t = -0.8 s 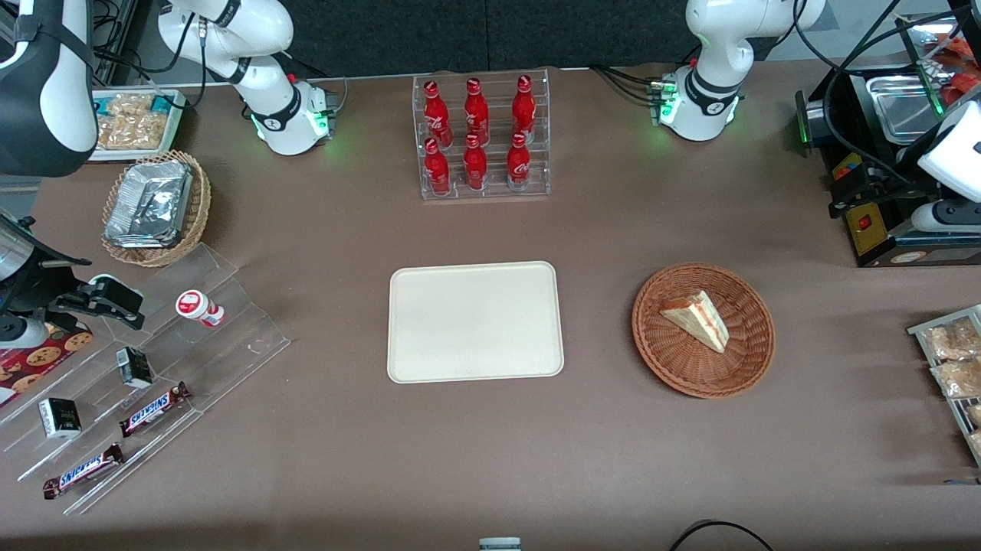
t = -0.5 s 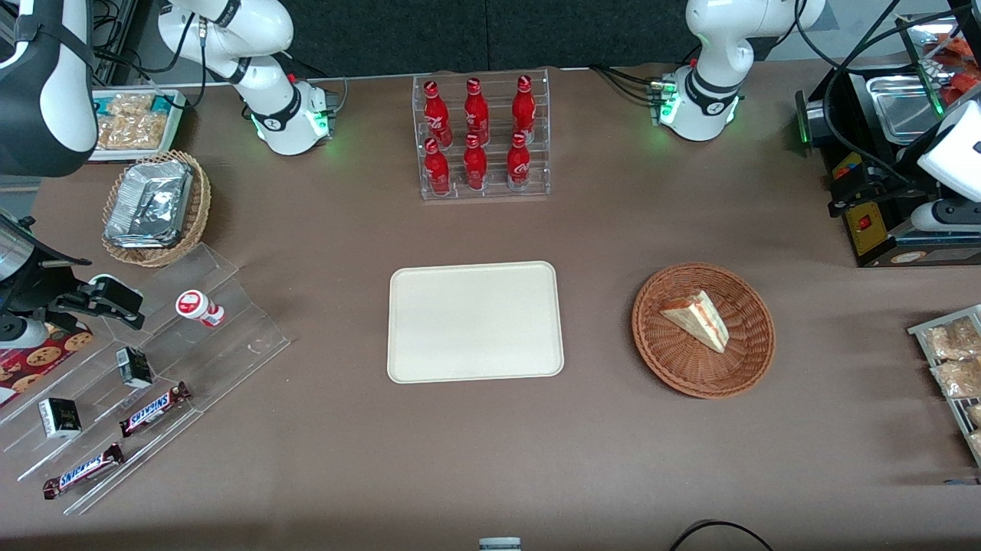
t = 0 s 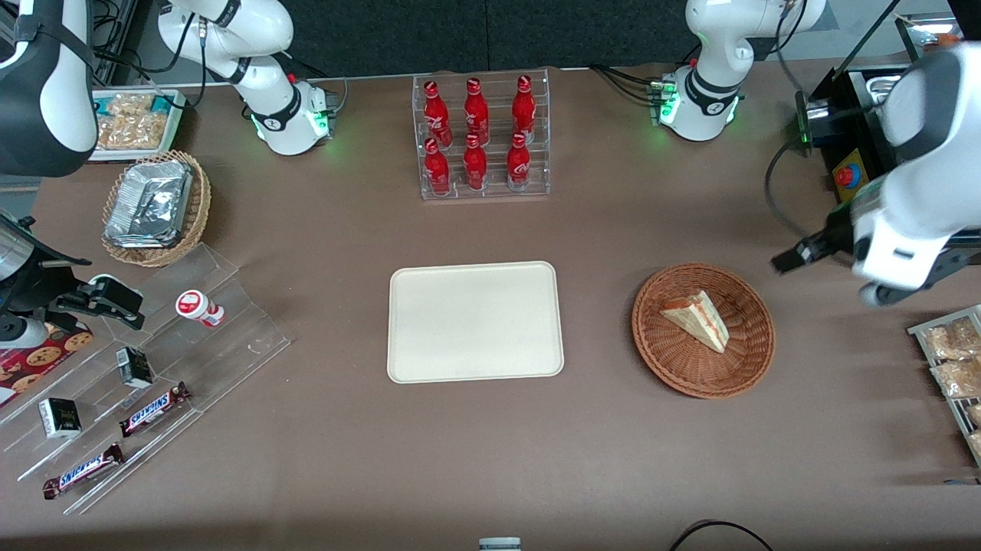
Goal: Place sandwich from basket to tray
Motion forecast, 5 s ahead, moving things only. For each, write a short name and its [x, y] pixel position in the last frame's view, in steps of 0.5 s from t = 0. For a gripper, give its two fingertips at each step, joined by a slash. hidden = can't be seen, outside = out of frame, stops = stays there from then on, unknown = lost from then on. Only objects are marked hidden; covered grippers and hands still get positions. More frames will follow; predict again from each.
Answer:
triangular sandwich: [697, 318] [697, 318] [697, 318] [697, 319] [699, 325] [656, 320] hidden [475, 314] stops
gripper: [779, 263]/[826, 239] [723, 321]/[750, 287] [707, 322]/[727, 289] [689, 330]/[707, 298] [691, 324]/[698, 312] [667, 311]/[676, 304] [557, 297]/[566, 294] [484, 294]/[491, 294] [476, 305]/[483, 305] [463, 310]/[492, 306] [509, 322]/[556, 314]

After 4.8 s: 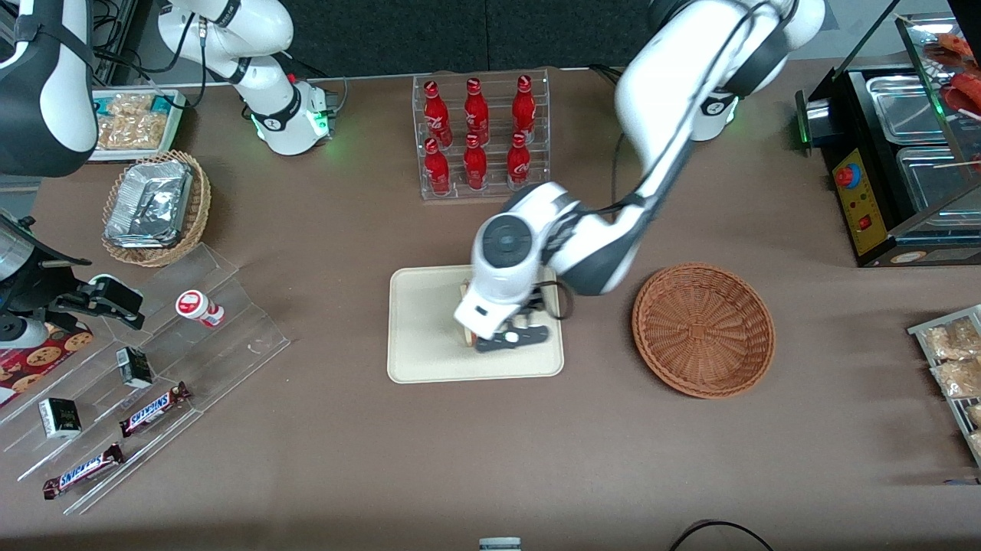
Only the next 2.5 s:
gripper: [480, 323]/[524, 315] [614, 313]/[663, 306] [756, 261]/[808, 260] [824, 197]/[887, 196] [839, 190]/[905, 188] [839, 186]/[908, 184]

